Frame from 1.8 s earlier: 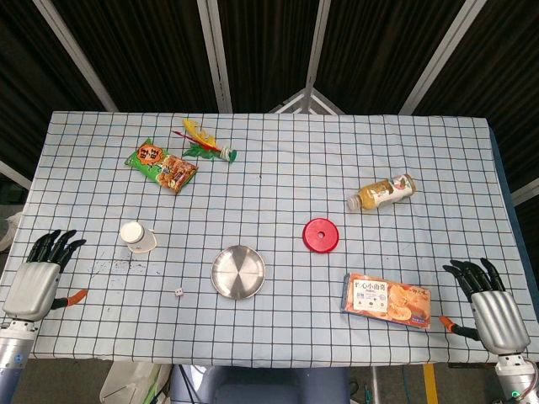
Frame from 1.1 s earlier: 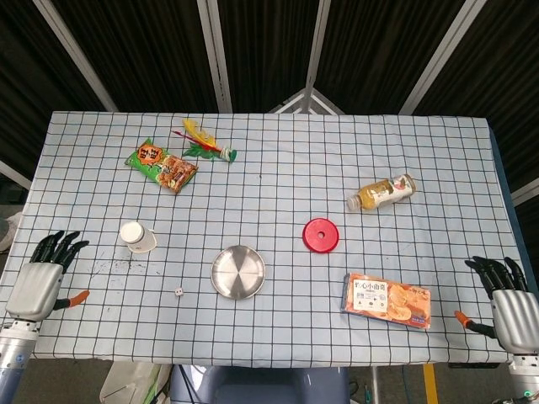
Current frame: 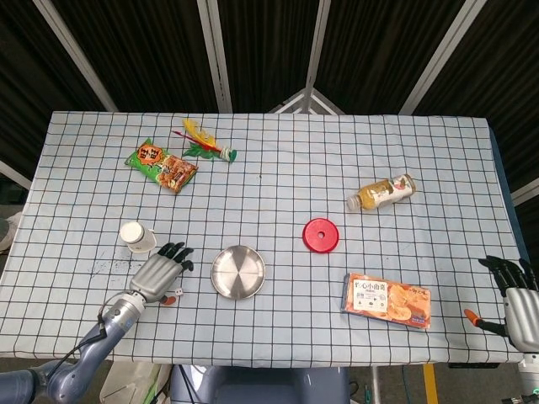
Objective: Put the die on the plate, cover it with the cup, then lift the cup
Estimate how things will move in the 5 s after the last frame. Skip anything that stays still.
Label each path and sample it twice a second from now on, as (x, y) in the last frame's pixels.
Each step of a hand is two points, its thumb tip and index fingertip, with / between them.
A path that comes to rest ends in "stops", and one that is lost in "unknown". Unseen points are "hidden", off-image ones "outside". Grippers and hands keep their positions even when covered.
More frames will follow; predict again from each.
small white die: (179, 292) (179, 292) (179, 292) (179, 292) (179, 291) (178, 290) (177, 290) (175, 289) (174, 289) (187, 275) (233, 267)
left robot hand: (175, 299)/(191, 269) (179, 297)/(191, 276) (180, 297)/(189, 282) (178, 297)/(184, 285) (178, 296)/(183, 285) (177, 295)/(182, 286) (176, 295)/(181, 285) (174, 294)/(179, 285) (174, 294)/(178, 286) (187, 281)/(191, 272) (233, 272)/(237, 263)
right robot hand: (465, 310)/(479, 260) (466, 310)/(481, 260) (468, 310)/(483, 260) (468, 310)/(484, 260) (469, 310)/(485, 260) (470, 311)/(486, 261) (470, 311)/(486, 261) (471, 311)/(487, 261) (471, 311)/(488, 262) (471, 312)/(488, 262) (476, 311)/(495, 262)

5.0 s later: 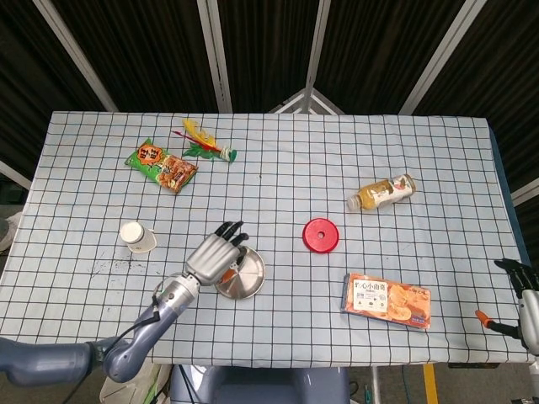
white paper cup: (138, 237) (138, 237) (138, 237) (138, 237) (138, 237) (138, 237) (138, 237) (137, 238) (135, 240) (137, 239) (167, 236)
left robot hand: (233, 272)/(237, 263) (234, 274)/(239, 266) (233, 279)/(249, 256) (198, 278)/(220, 231) (139, 266)/(149, 215) (128, 257)/(138, 211) (131, 254)/(139, 217) (133, 252)/(140, 223) (127, 250)/(134, 225) (131, 248)/(136, 226) (158, 247)/(166, 223)

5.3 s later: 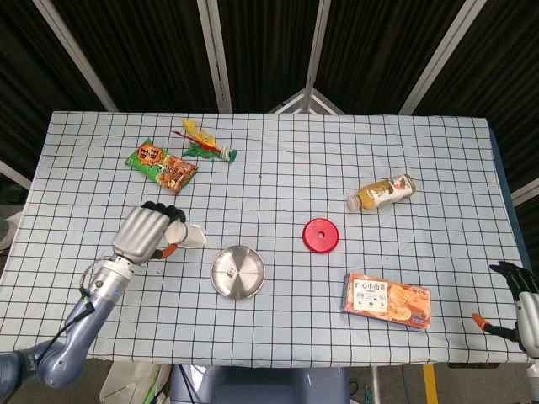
white paper cup: (185, 235) (244, 265) (243, 267) (239, 268) (242, 272) (245, 280) (240, 271) (237, 263) (242, 265) (239, 282) (234, 273)
left robot hand: (175, 246)/(184, 221) (237, 274)/(250, 252) (237, 276)/(249, 253) (233, 277)/(246, 254) (239, 282)/(251, 259) (243, 290)/(253, 267) (237, 281)/(249, 259) (233, 273)/(249, 249) (236, 277)/(252, 254) (233, 291)/(246, 269) (228, 283)/(242, 261)

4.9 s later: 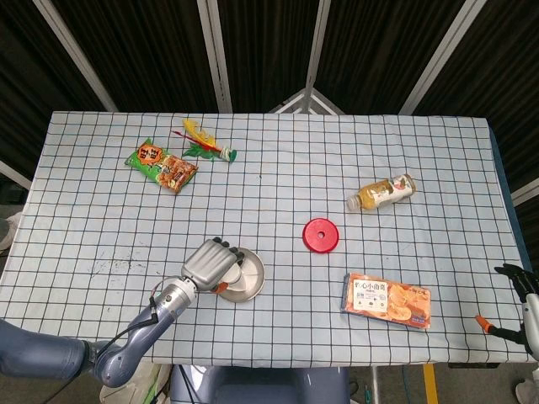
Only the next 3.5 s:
white paper cup: (232, 275) (239, 263) (241, 276) (232, 270) (195, 225) (152, 215) (171, 222) (168, 221)
left robot hand: (227, 285)/(240, 263) (234, 274)/(250, 252) (237, 286)/(249, 264) (225, 279)/(237, 257) (190, 237)/(197, 211) (149, 223)/(152, 199) (169, 230)/(173, 207) (166, 230)/(171, 208)

